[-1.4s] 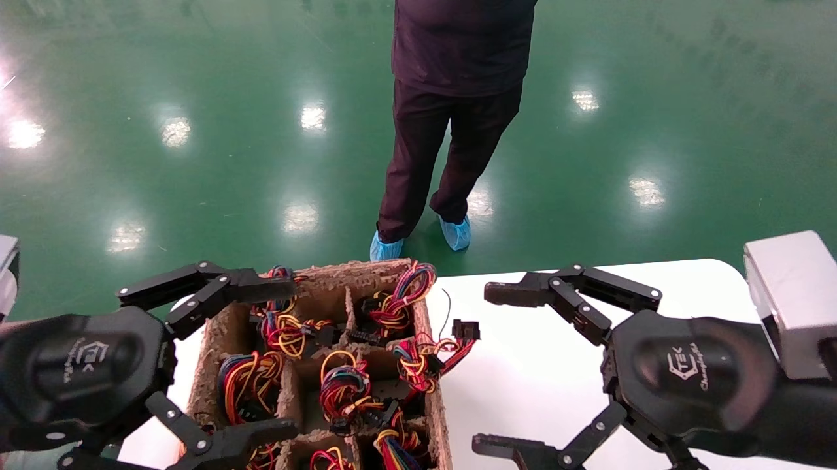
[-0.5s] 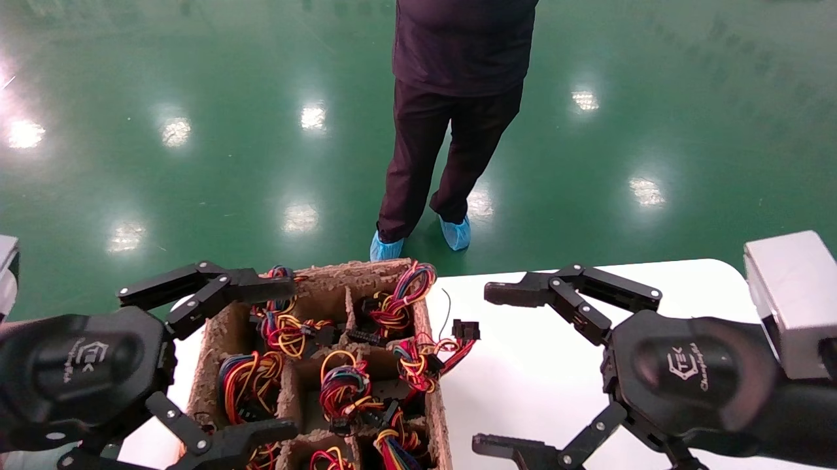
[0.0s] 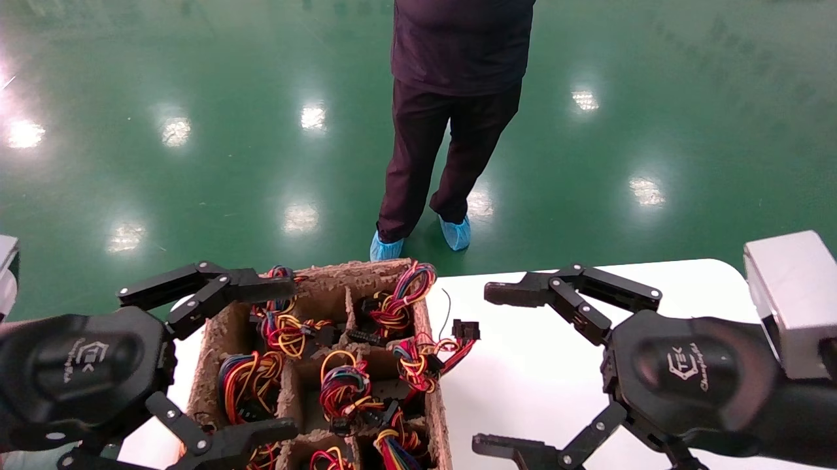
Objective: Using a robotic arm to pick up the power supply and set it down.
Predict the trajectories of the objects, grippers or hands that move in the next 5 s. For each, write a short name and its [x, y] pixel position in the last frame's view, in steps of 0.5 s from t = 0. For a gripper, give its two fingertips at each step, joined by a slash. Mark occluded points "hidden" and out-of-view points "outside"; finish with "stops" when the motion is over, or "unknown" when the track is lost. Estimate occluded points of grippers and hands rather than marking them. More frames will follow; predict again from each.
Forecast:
robot's left gripper: [292, 429]/[295, 294] [296, 424]/[297, 296] [308, 401]/[308, 310] [318, 369]/[318, 335] [320, 356]/[320, 347] stops
robot's right gripper: [486, 458]/[487, 335] [486, 458]/[487, 335] [486, 458]/[487, 335] [485, 458]/[487, 335] [476, 425]/[485, 321] [441, 414]/[457, 330] [415, 418]/[430, 339] [412, 423]/[424, 355] [409, 406]/[416, 367] [410, 387]/[414, 369] [409, 361]/[412, 345]

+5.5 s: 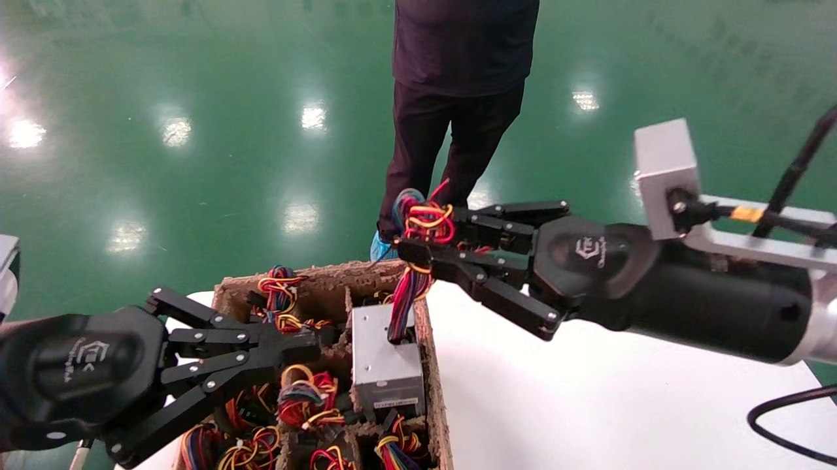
grey power supply with coloured cables: [394, 336] [421, 256] [522, 171] [671, 215] [715, 266] [708, 272] [694, 265] [686, 261] [688, 265] [692, 271] [692, 273]
robot's right gripper: [405, 276]/[410, 261] [440, 126]/[447, 115] [566, 17]/[574, 13] [704, 90]/[713, 88] [756, 164]/[765, 163] [748, 182]/[757, 183] [738, 178]/[746, 180] [733, 175]/[740, 178] [741, 191]/[748, 195] [747, 207]/[754, 211] [750, 206]/[764, 213]

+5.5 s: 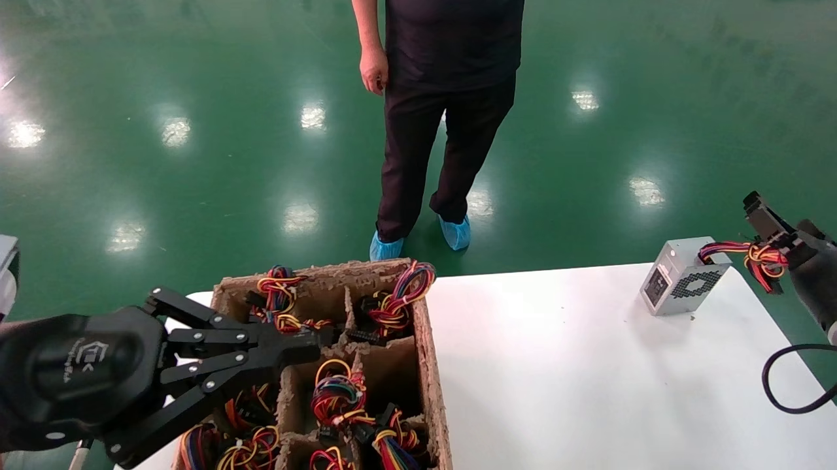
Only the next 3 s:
robot's left gripper: [320, 355]/[320, 348] [320, 355]/[320, 348] [320, 355]/[320, 348] [320, 356]/[320, 347] [318, 371]/[318, 333] [307, 403]/[307, 309] [295, 424]/[297, 296]
robot's right gripper: [744, 203]/[774, 217] [740, 189]/[786, 206] [716, 159]/[768, 171] [631, 142]/[678, 140] [549, 170]/[590, 146] [489, 275]/[517, 213] [486, 463]/[487, 338]

